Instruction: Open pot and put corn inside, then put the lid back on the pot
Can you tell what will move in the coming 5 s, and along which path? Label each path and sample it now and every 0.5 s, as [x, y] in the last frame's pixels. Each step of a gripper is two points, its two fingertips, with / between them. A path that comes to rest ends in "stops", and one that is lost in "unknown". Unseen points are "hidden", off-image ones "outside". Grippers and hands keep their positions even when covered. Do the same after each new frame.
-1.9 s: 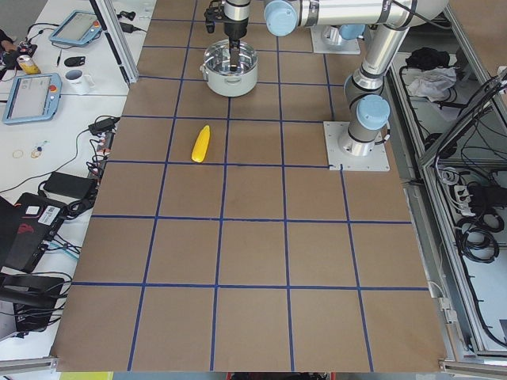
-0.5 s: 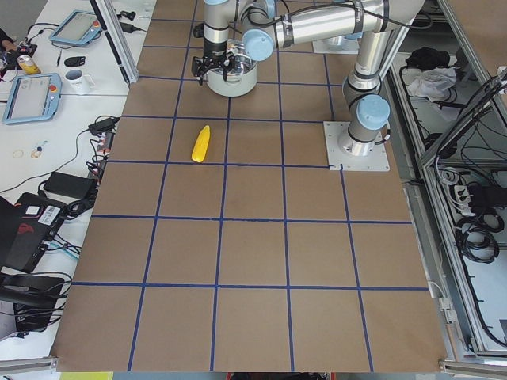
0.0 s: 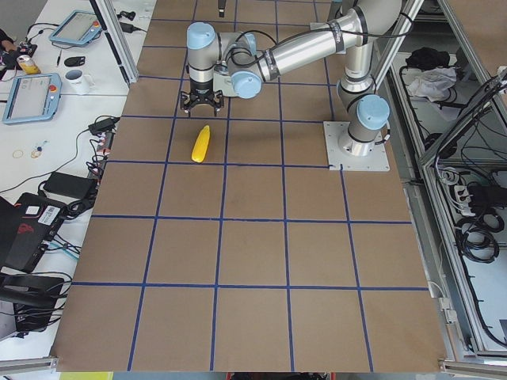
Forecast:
yellow corn cob: [201, 144] [201, 144] [201, 144] [201, 144] [201, 144] [201, 144] [198, 142] [195, 140] [193, 133] [193, 112] [194, 95]
robot's left gripper: [191, 117]/[215, 115] [194, 131]/[216, 128] [197, 140]/[219, 136] [193, 144]/[215, 142] [193, 146]/[214, 146] [194, 148]/[215, 148] [194, 151]/[213, 151] [195, 153]/[205, 153] [189, 140]/[200, 141] [186, 117]/[195, 119] [188, 100]/[197, 102]
robot's right gripper: [220, 22]/[221, 12] outside outside outside outside outside outside outside stops

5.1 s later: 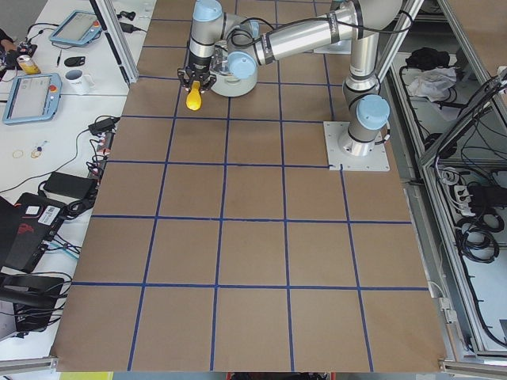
yellow corn cob: [195, 93] [195, 94] [196, 94] [196, 95] [196, 96] [196, 96] [196, 96] [196, 95] [198, 89] [205, 77] [214, 62]
glass pot lid: [231, 56] [231, 56] [231, 56] [231, 56] [231, 56] [231, 56] [231, 55] [231, 55] [229, 41] hidden hidden
robot's left gripper: [189, 99]/[198, 100] [191, 99]/[200, 99] [192, 99]/[200, 100] [192, 99]/[200, 100] [192, 101]/[200, 102] [192, 102]/[200, 102] [192, 101]/[200, 102] [192, 101]/[200, 101] [192, 97]/[201, 98] [196, 83]/[204, 84] [206, 63]/[214, 64]
robot's right gripper: outside [223, 13]/[226, 2] [223, 45]/[227, 34] [230, 54]/[233, 43] [228, 55]/[231, 44] [227, 57]/[231, 46] [228, 57]/[230, 50] [228, 55]/[230, 49] [226, 38]/[228, 33] [225, 6]/[226, 1] outside

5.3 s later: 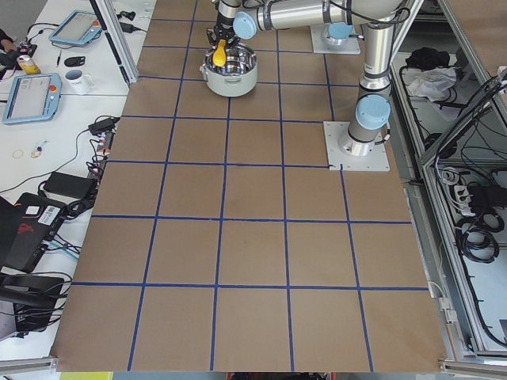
yellow corn cob: [220, 52] [224, 54] [228, 56] [229, 61] [231, 66] stops
glass pot lid: hidden hidden hidden hidden [228, 9] [229, 21] [230, 39] [231, 48] [231, 53] stops
robot's left gripper: [214, 57]/[221, 58] [222, 58]/[229, 59] [220, 58]/[232, 59] [216, 51]/[235, 54] [211, 45]/[230, 47] [204, 59]/[221, 54] [214, 70]/[223, 57] [223, 77]/[225, 62] [224, 82]/[225, 66] [229, 76]/[230, 61] [232, 72]/[233, 56]
robot's right gripper: outside outside outside outside outside [227, 15]/[229, 10] [228, 36]/[231, 32] [230, 45]/[232, 41] [229, 50]/[232, 45] stops

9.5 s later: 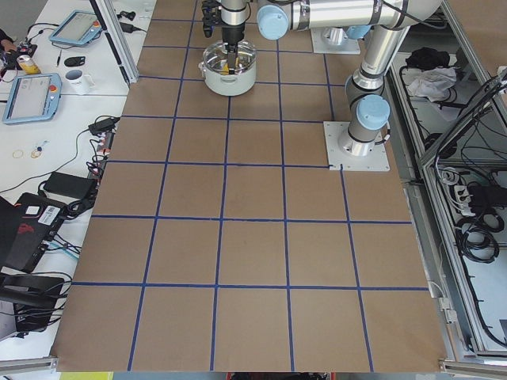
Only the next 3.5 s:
robot's right gripper: [227, 52]/[229, 47] [227, 52]/[228, 47] [226, 51]/[228, 47] [225, 52]/[227, 45] [221, 47]/[224, 39] [223, 11]/[223, 3] outside outside

